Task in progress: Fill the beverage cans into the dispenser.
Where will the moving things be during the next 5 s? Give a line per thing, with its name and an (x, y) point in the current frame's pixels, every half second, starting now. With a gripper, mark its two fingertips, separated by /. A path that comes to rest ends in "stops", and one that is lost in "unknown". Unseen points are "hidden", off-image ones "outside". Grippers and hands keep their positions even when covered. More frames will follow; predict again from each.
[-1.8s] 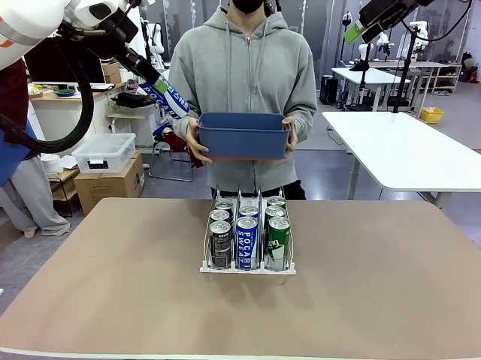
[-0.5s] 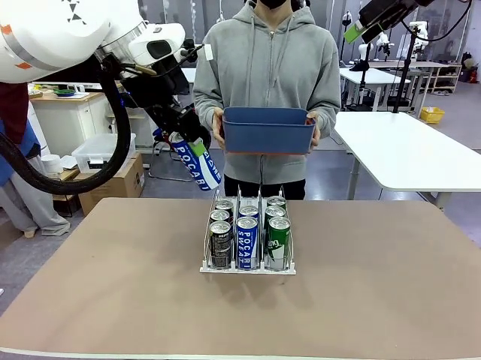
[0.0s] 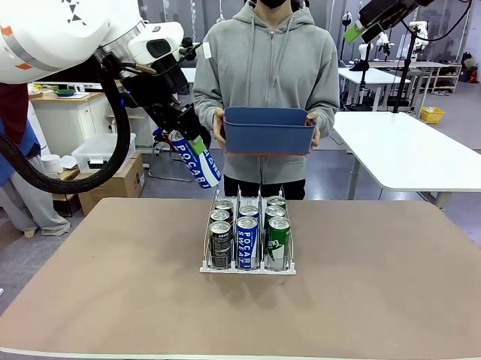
blue Pocari Sweat can: (195, 160) (209, 178) (228, 208) (243, 234) (245, 240) (244, 241) (240, 241) (237, 241) (236, 240) (240, 241) (247, 240)
blue Pocari Sweat can: (247, 243) (247, 243) (247, 243) (247, 243) (247, 243) (247, 243) (247, 243) (247, 243) (250, 241) (253, 239) (253, 235)
robot's left gripper: (200, 150)/(186, 144) (217, 172)/(199, 164) (241, 209)/(224, 197) (250, 228)/(234, 216) (251, 235)/(236, 222) (251, 237)/(236, 225) (240, 237)/(225, 224) (243, 238)/(228, 225) (242, 232)/(227, 218) (246, 239)/(232, 226) (253, 237)/(238, 225)

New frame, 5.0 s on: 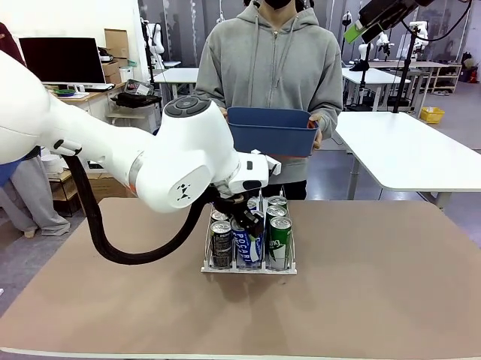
blue Pocari Sweat can: (247, 240) (247, 230) (247, 234) (247, 241) stops
blue Pocari Sweat can: (253, 235) (252, 227) (253, 223) (253, 224) (252, 227) (252, 230) stops
robot's left gripper: (253, 237)/(238, 225) (255, 226)/(239, 215) (256, 230)/(241, 219) (257, 238)/(243, 227) (259, 239)/(241, 226) (259, 219)/(235, 202) (262, 224)/(235, 205) (262, 221)/(235, 202) (262, 221)/(235, 202) (255, 211)/(229, 192) (228, 156)/(207, 138)

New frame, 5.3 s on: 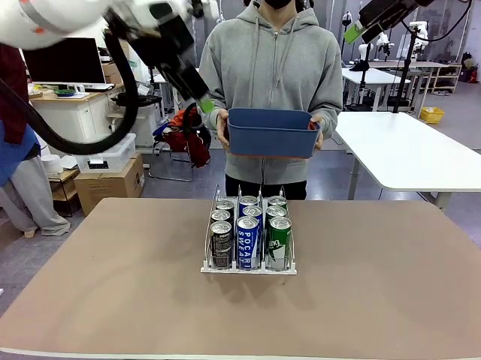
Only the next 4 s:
robot's left gripper: (209, 111)/(191, 98) (184, 78)/(166, 70) (187, 77)/(168, 68) (177, 50)/(160, 47) (159, 3)/(148, 8) (150, 5)/(141, 6) stops

